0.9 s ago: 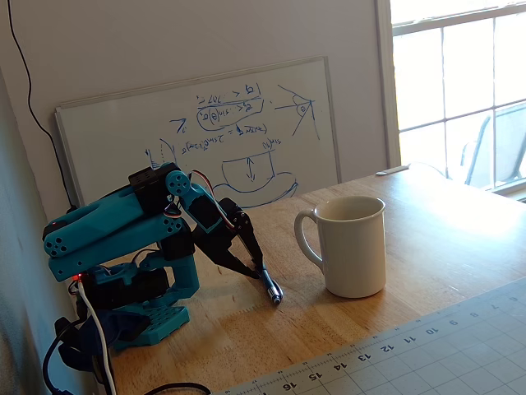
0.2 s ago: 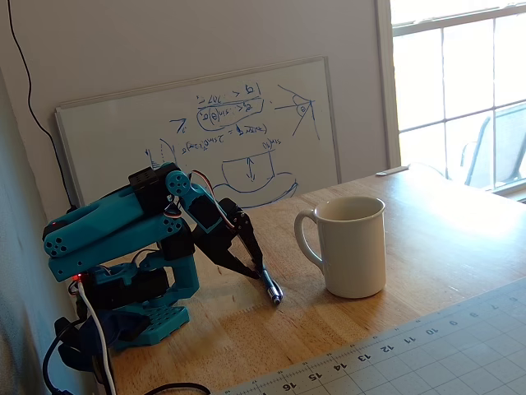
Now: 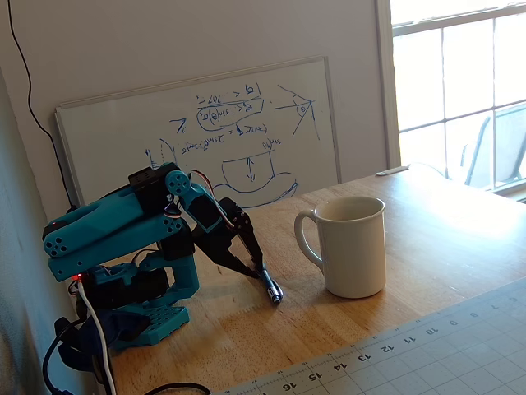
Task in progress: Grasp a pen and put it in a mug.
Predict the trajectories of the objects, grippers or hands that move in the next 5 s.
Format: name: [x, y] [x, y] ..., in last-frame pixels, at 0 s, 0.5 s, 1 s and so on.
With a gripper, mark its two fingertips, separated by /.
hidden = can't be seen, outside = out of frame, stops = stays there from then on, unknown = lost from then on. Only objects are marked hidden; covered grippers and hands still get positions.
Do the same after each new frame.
blue and silver pen: [268, 280] [268, 280] [268, 280] [269, 279] [270, 279] [269, 278] [267, 274] [265, 271] [266, 246] [275, 185] [301, 108]
black robot gripper: [259, 277]/[262, 272] [254, 260]/[257, 256] [245, 278]/[271, 273] [255, 282]/[280, 277] [260, 287]/[285, 281] [259, 288]/[282, 282] [260, 284]/[279, 279] [260, 280]/[276, 275] [264, 255]/[275, 247] [275, 193]/[282, 182] [301, 118]/[303, 106]

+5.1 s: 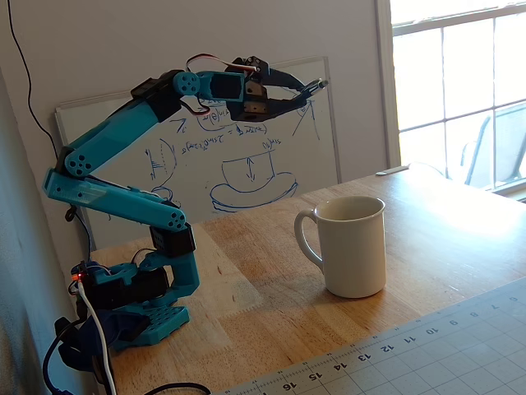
blue and silver pen: [306, 93] [326, 109] [346, 125] [351, 165] [357, 204] [360, 228] stops
black robot gripper: [307, 103]/[307, 91] [330, 104]/[328, 98] [354, 105]/[348, 105] [363, 127]/[351, 130] [373, 150]/[355, 154] [368, 158]/[350, 157] [343, 147]/[331, 129] [317, 135]/[312, 100] [296, 160]/[295, 126] [277, 208]/[279, 187] [257, 256]/[263, 248]

